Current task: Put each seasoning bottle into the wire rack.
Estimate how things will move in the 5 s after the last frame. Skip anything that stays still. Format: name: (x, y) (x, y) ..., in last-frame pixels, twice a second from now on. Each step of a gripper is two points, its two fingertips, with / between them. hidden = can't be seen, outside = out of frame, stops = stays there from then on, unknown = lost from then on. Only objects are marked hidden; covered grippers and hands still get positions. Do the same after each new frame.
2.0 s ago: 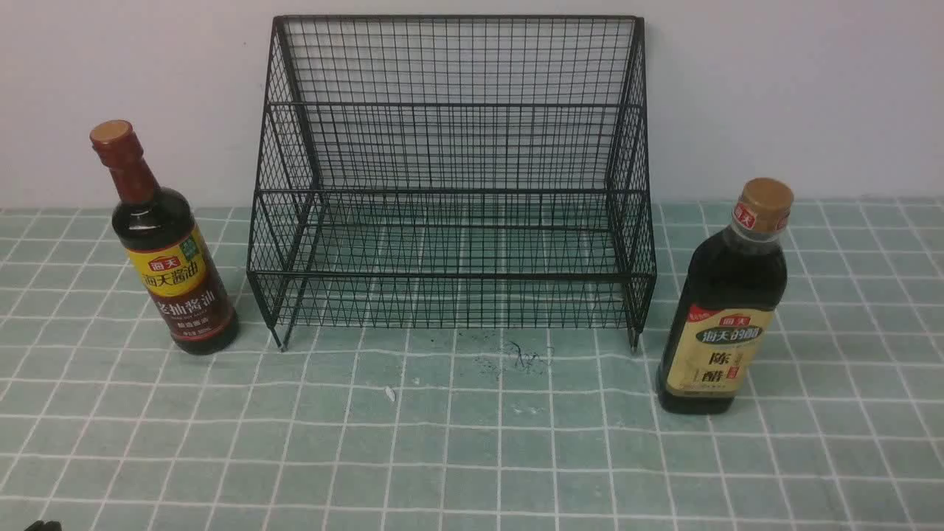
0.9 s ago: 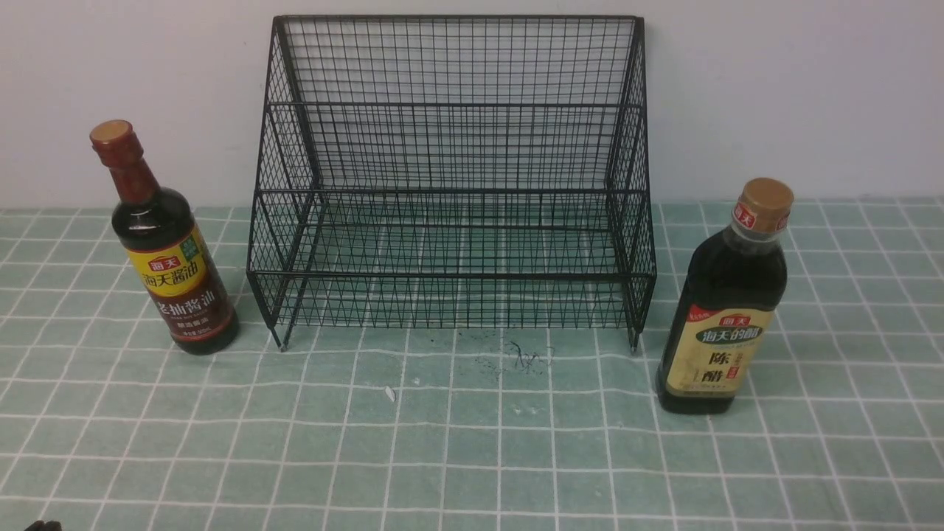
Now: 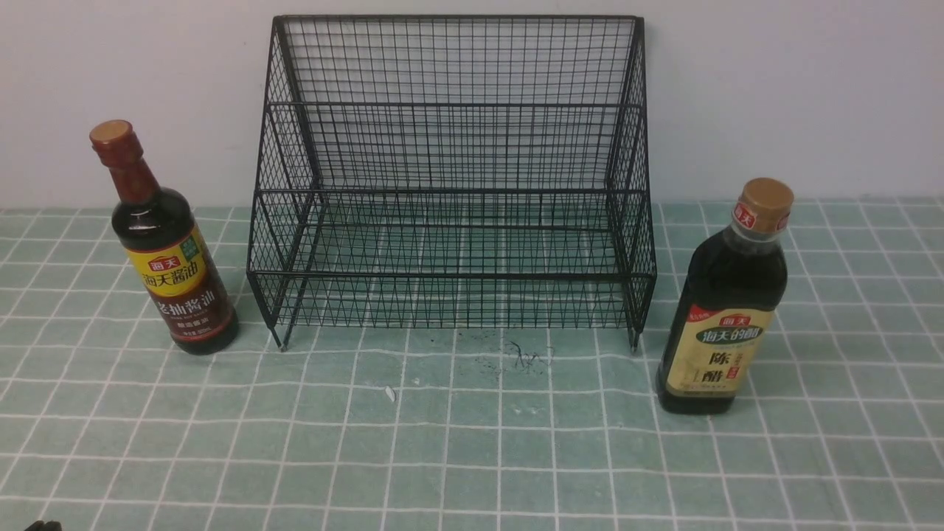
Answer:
vinegar bottle with beige label: (726, 304) (726, 304) (726, 304) (726, 304) (726, 304) (726, 304) (749, 308) (733, 287) (687, 250) (641, 213) (615, 198)
robot's right gripper: outside outside outside (820, 173)/(873, 171) (727, 168)/(795, 148) (704, 234)/(770, 218) (729, 243)/(766, 232) (773, 97)/(808, 79) (646, 11)/(679, 4) (625, 91)/(656, 84) (599, 127)/(629, 115)

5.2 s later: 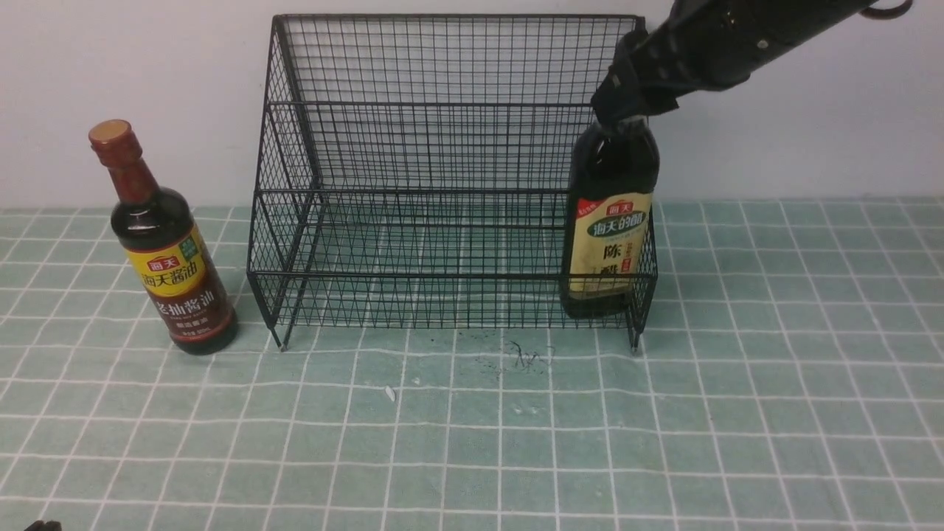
robot's left gripper: outside outside outside outside outside outside outside outside (9, 474)/(9, 474) outside outside/(51, 182)
robot's right gripper: (595, 119)/(636, 106) outside outside outside outside outside stops

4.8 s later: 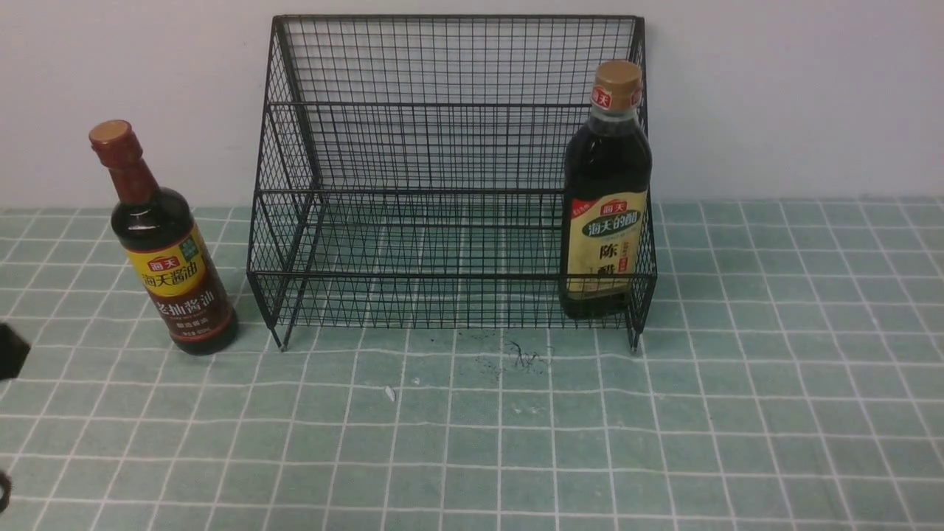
soy sauce bottle with yellow and brown label: (167, 248) (167, 248) (167, 248) (161, 247) (203, 179) (278, 67) (337, 103) (362, 154) stops
robot's left gripper: outside (11, 159)/(107, 148) (73, 140)/(155, 132) (108, 150)/(142, 146) outside outside outside (359, 68)/(389, 73) outside/(378, 6) outside (66, 254)/(66, 254)

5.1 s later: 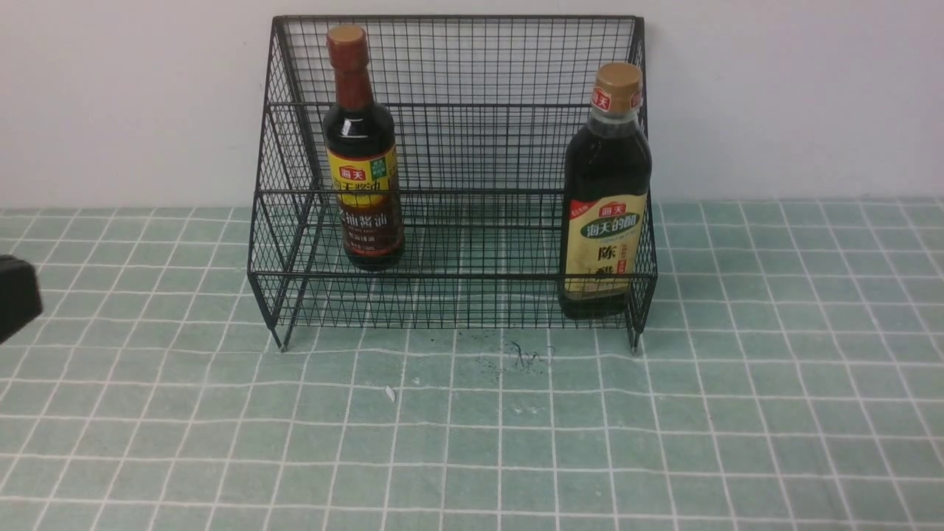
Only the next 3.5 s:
robot's left gripper: (30, 264)/(31, 264) outside outside outside stops

